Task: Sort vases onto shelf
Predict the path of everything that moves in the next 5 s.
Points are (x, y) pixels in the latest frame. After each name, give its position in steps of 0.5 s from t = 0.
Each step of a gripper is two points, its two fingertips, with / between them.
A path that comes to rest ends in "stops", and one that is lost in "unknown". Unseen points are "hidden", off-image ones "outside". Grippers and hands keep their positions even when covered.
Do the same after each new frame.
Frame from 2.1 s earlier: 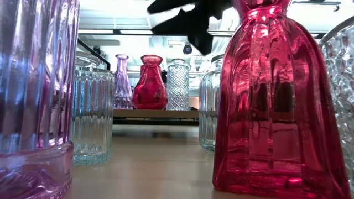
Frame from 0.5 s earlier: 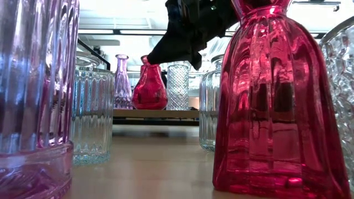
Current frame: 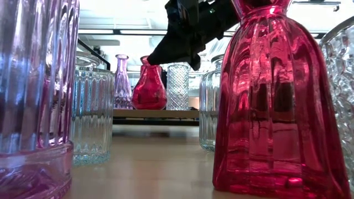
robot's right gripper: (149, 62)/(150, 63) (149, 62)/(149, 63) (137, 29)/(137, 30) outside outside outside outside outside outside outside outside

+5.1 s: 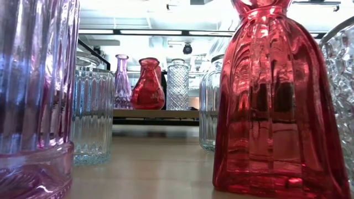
purple glass vase: hidden hidden hidden hidden hidden hidden (89, 12) (90, 31) (92, 50) (96, 64) (103, 69)
robot's left gripper: outside outside outside outside outside outside outside (105, 23)/(104, 22) (104, 38)/(103, 37) (100, 54)/(99, 53) (108, 57)/(108, 56)

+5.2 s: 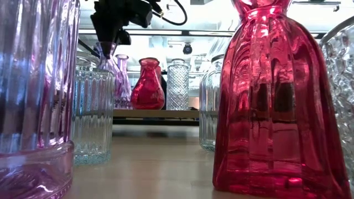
purple glass vase: (106, 71) (105, 76) (105, 81) (105, 81) (108, 81) stops
robot's left gripper: (108, 57)/(108, 57) (110, 58)/(110, 57) (106, 67)/(106, 66) (107, 68)/(105, 66) (117, 61)/(115, 58) (114, 47)/(112, 43) (116, 16)/(114, 10) (115, 21)/(115, 21) (106, 36)/(106, 36) (100, 37)/(100, 37) (105, 56)/(105, 56)

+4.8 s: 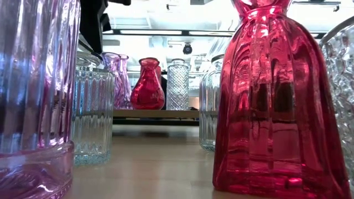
robot's left gripper: (101, 53)/(101, 53) (110, 59)/(110, 59) (114, 62)/(114, 62) (115, 64)/(115, 64) (113, 65)/(113, 65) (114, 66)/(114, 66) (111, 63)/(111, 63) outside outside (73, 3)/(73, 3) (80, 9)/(80, 9)

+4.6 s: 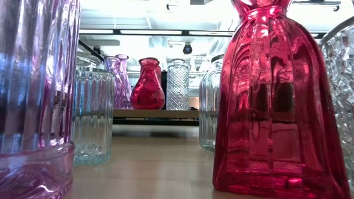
clear ribbed bottle vase: (225, 104) (225, 104) (225, 104) (225, 104) (225, 104) (225, 104) (226, 104) (231, 102) (224, 95) (214, 66) (196, 43)
robot's left gripper: (72, 7)/(72, 7) (83, 6)/(83, 6) (85, 3)/(85, 3) (83, 1)/(83, 1) outside outside outside outside outside outside outside
robot's right gripper: outside outside (220, 26)/(219, 27) outside outside/(217, 21) (221, 41)/(224, 54) (228, 54)/(230, 67) (234, 80)/(234, 87) (233, 83)/(233, 84) (226, 60)/(226, 61) (197, 19)/(197, 20)

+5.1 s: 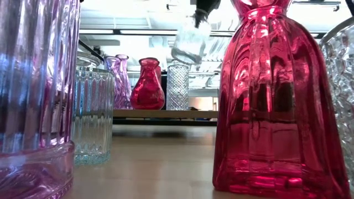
clear ribbed bottle vase: (191, 38) (188, 54) (184, 71) (183, 76) (182, 80) (181, 82) (179, 82) (180, 84) (181, 85) stops
robot's left gripper: outside (89, 4)/(89, 4) (92, 10)/(92, 10) (93, 13)/(93, 13) (93, 12)/(93, 12) stops
robot's right gripper: (197, 24)/(197, 24) (195, 45)/(195, 45) (188, 61)/(187, 61) (184, 61)/(184, 61) (182, 65)/(182, 65) (180, 66)/(179, 66) (181, 66)/(181, 66) (181, 66)/(180, 66) (183, 66)/(181, 67) (182, 67)/(180, 68) (177, 67)/(176, 68)

